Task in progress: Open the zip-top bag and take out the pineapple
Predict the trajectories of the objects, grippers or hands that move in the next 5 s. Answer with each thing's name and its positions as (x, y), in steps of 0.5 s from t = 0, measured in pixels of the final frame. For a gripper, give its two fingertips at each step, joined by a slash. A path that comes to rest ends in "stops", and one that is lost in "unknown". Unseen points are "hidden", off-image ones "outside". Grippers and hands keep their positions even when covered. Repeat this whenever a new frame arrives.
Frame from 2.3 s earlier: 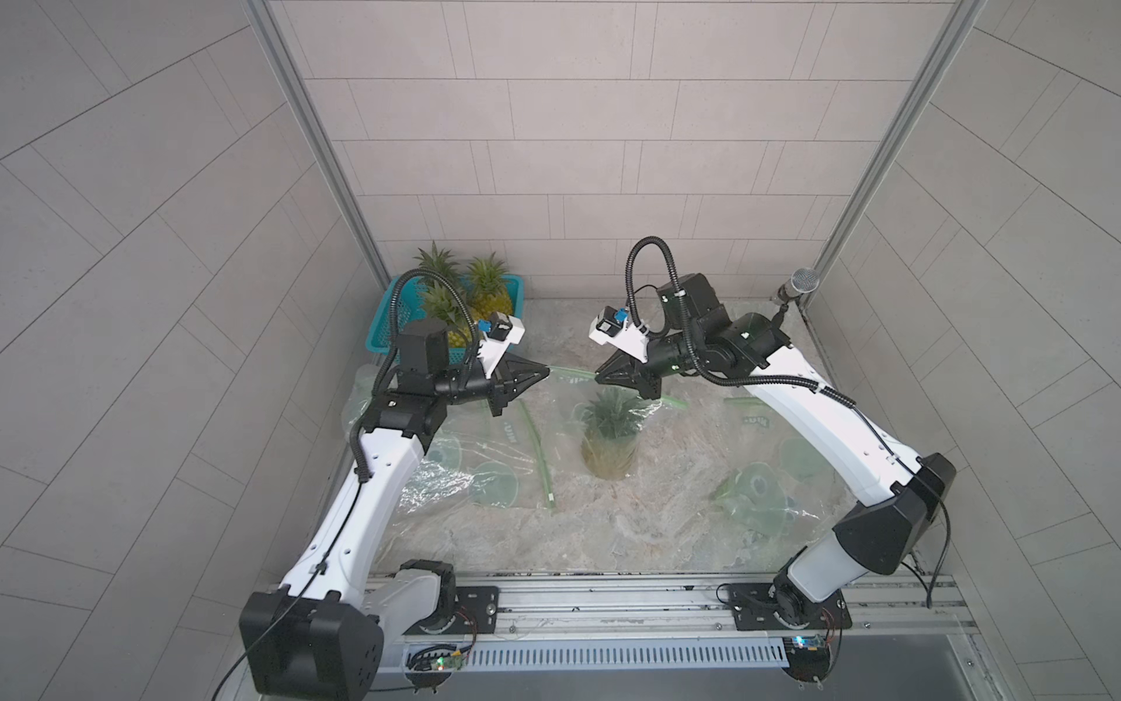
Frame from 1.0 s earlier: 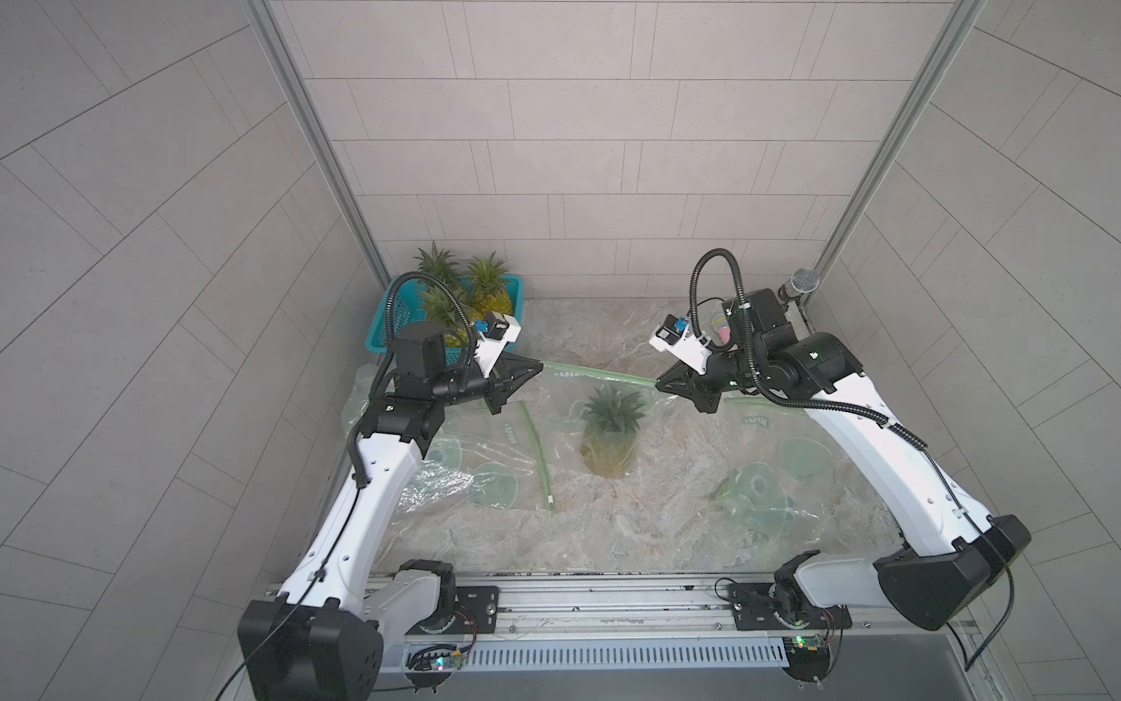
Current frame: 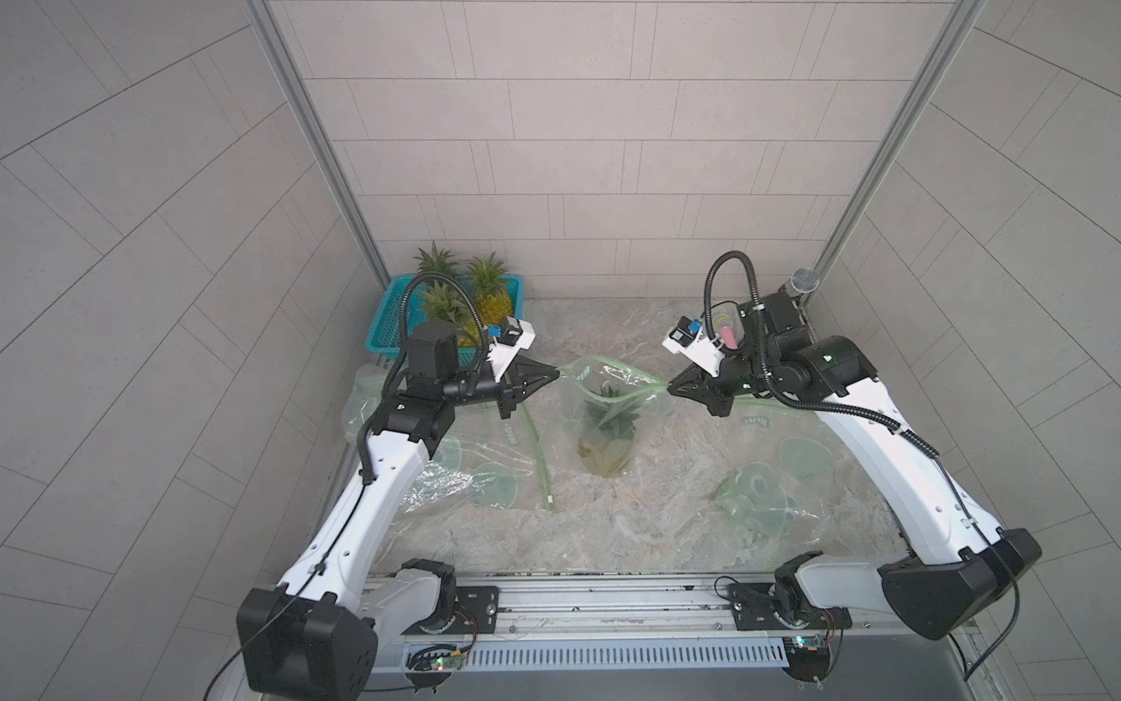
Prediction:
pineapple: (606, 431) (606, 431) (606, 431) (606, 431) (606, 431) (606, 431) (615, 412) (630, 381) (624, 376) (620, 373) (617, 370)
clear zip-top bag with green seal: (611, 415) (615, 417) (617, 417) (618, 419) (613, 420) (611, 422) (618, 405) (630, 375) (624, 368) (621, 363) (618, 359)
left gripper: (560, 373)/(560, 370) (575, 387)/(575, 384) (571, 388)/(571, 384) (569, 389)/(569, 386) (570, 391)/(570, 388) (571, 395)/(568, 385) (555, 383)/(553, 368) (529, 362)/(532, 343) (527, 367)/(531, 350) (532, 370)/(536, 352) (537, 372)/(542, 354)
right gripper: (667, 391)/(667, 387) (659, 389)/(664, 372) (622, 384)/(625, 368) (611, 398)/(611, 380) (605, 404)/(605, 389) (603, 406)/(603, 395) (623, 387)/(623, 379) (656, 358)/(656, 351) (655, 343)/(655, 336) (653, 336)/(653, 329) (652, 330)/(652, 323)

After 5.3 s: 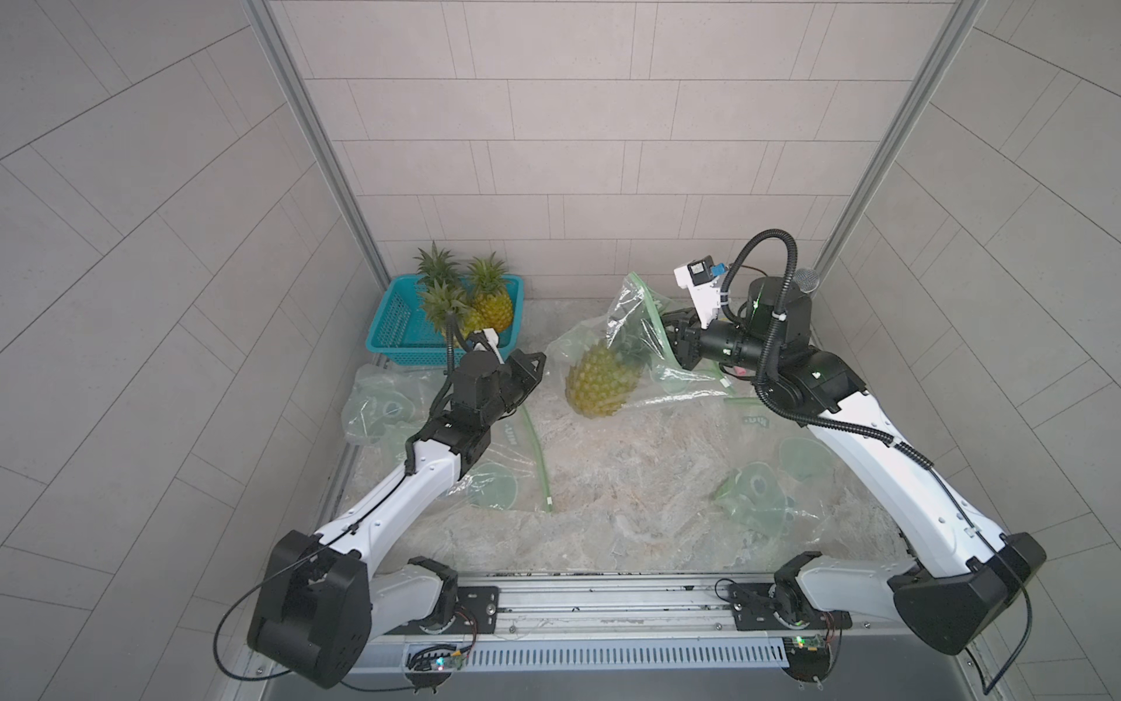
pineapple: (615, 368) (623, 368) (631, 361) (639, 356) (648, 360) stops
clear zip-top bag with green seal: (617, 356) (612, 363) (609, 367) (609, 374) (609, 376) (608, 376) (605, 375) (600, 376) stops
left gripper: (540, 373)/(545, 356) (537, 396)/(533, 375) (535, 406)/(531, 384) (536, 409)/(531, 388) (535, 409)/(529, 388) (532, 407)/(526, 386) (528, 405)/(523, 385) (525, 400)/(521, 383) stops
right gripper: (652, 326)/(652, 319) (656, 334)/(656, 327) (669, 334)/(669, 327) (680, 329)/(680, 322) (688, 331)/(690, 324) (693, 334)/(695, 327) (696, 337)/(697, 330) (697, 340)/(699, 333) (698, 343)/(700, 336) (697, 343)/(698, 336) (691, 336)/(693, 329)

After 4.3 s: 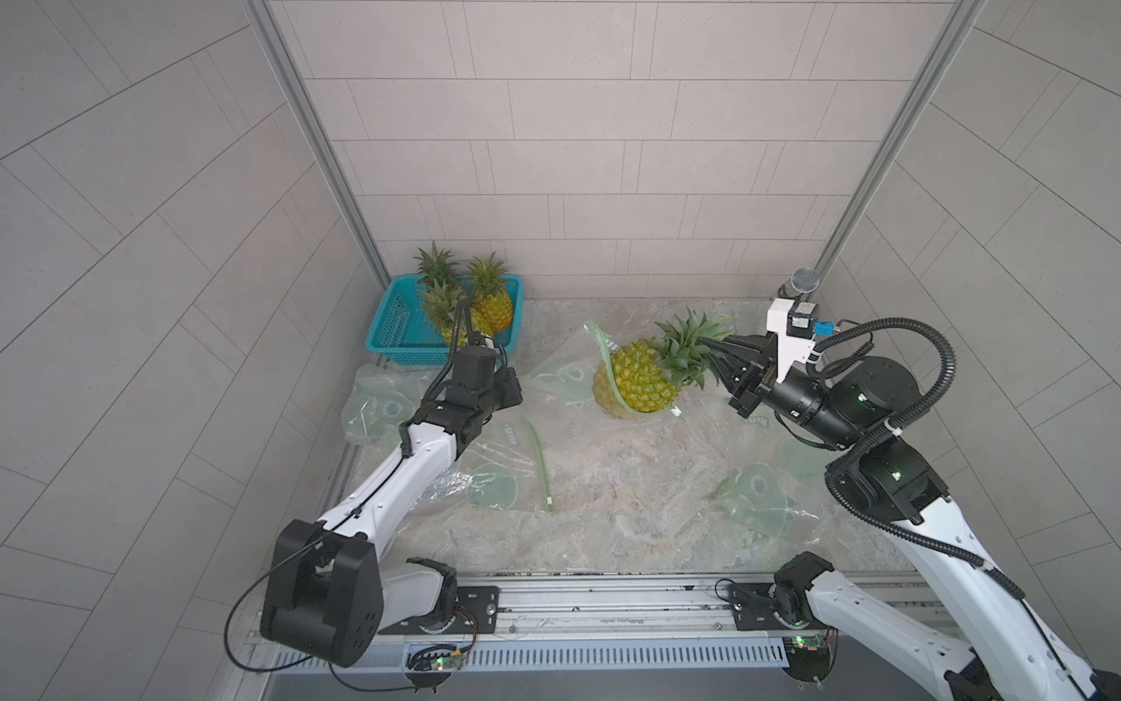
pineapple: (657, 366) (655, 364) (658, 363) (667, 365) (666, 366) (662, 365) (679, 364) (709, 365) (726, 373) (713, 382) (682, 389)
clear zip-top bag with green seal: (592, 377) (593, 376) (592, 376) (586, 377) (581, 374) (580, 373) (582, 384) (583, 400) (619, 415) (648, 414) (651, 406)
left gripper: (520, 391)/(517, 380) (526, 392)/(523, 384) (528, 390)/(526, 384) (525, 385)/(523, 380) (520, 377)/(518, 372) (522, 371)/(520, 366) (524, 371)/(522, 365) (525, 370)/(524, 365) (567, 361)/(564, 356) (608, 350)/(598, 346) (610, 346)/(590, 335)
right gripper: (699, 345)/(701, 338) (693, 339)/(695, 332) (696, 338)/(698, 331) (711, 347)/(713, 340) (708, 349)/(710, 342) (702, 346)/(703, 339) (719, 344)/(722, 337) (746, 344)/(750, 337) (751, 349)/(755, 342) (730, 354)/(733, 347) (697, 355)/(700, 348)

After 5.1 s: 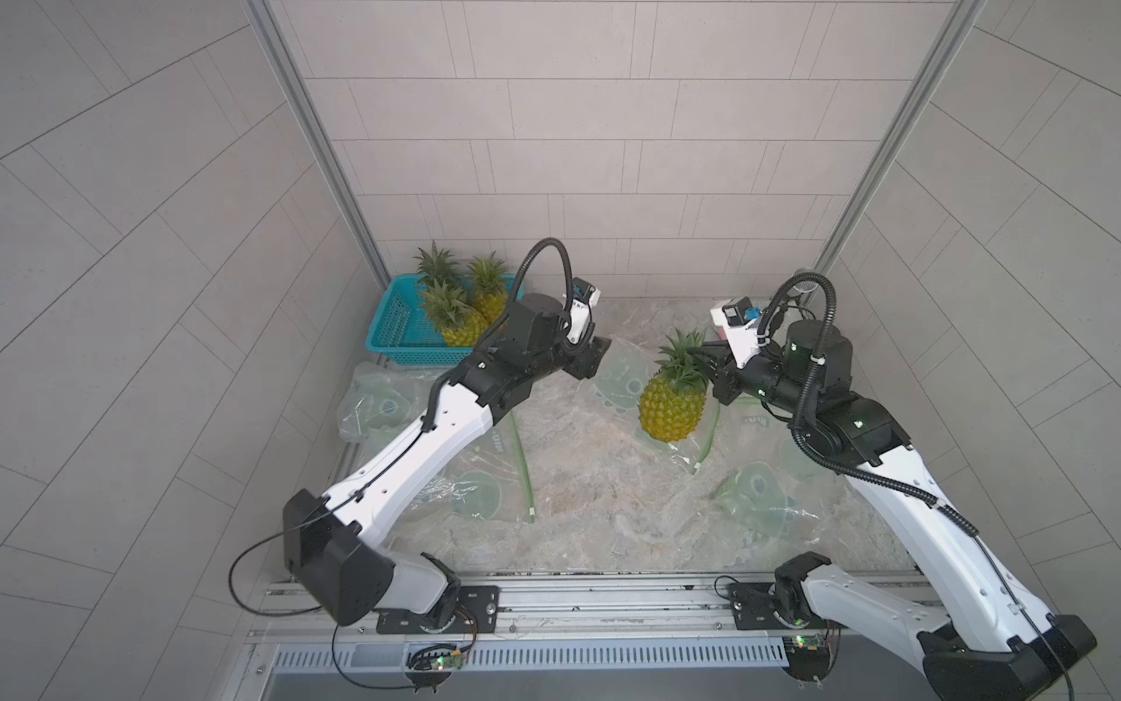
pineapple: (676, 391) (646, 428) (633, 432) (619, 437) (612, 439) (613, 438) (599, 429) (553, 395) (477, 352) (425, 336) (416, 320)
left gripper: (609, 345)/(587, 333) (624, 414)/(601, 377) (628, 417)/(607, 384) (633, 420)/(613, 392) (636, 418)/(620, 397) (638, 410)/(628, 400) (619, 399)/(610, 390) (573, 362)/(562, 355) (494, 316)/(482, 312) (429, 296)/(417, 292) (416, 282)/(405, 279)
right gripper: (690, 356)/(694, 349) (660, 382)/(662, 377) (646, 386)/(647, 381) (631, 390)/(632, 385) (621, 393)/(623, 387) (620, 393)/(622, 387) (641, 368)/(652, 355) (672, 342)/(695, 325) (692, 334)/(720, 322) stops

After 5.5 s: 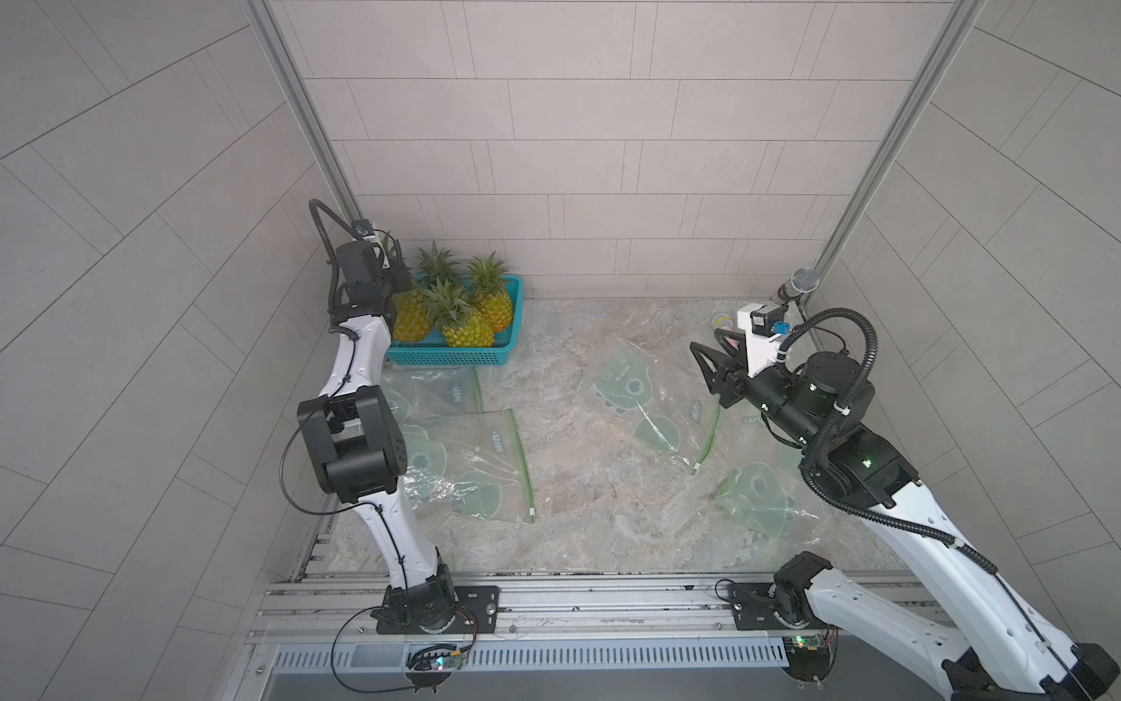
left gripper: (403, 268)/(392, 265) (413, 280)/(401, 277) (417, 287)/(401, 284) (422, 293)/(394, 287) (426, 294)/(392, 289) (417, 291)/(384, 287) (437, 315)/(405, 311) (458, 339)/(426, 335) (476, 360)/(445, 359) (480, 376)/(449, 375) (483, 389)/(451, 389)
right gripper: (690, 343)/(716, 329) (685, 343)/(711, 329) (685, 343)/(711, 329) (685, 343)/(711, 329) (685, 343)/(711, 329) (685, 345)/(711, 333) (697, 348)/(724, 339) (710, 350)/(737, 344) (736, 366)/(764, 362) (744, 381)/(772, 379) (744, 390)/(772, 390)

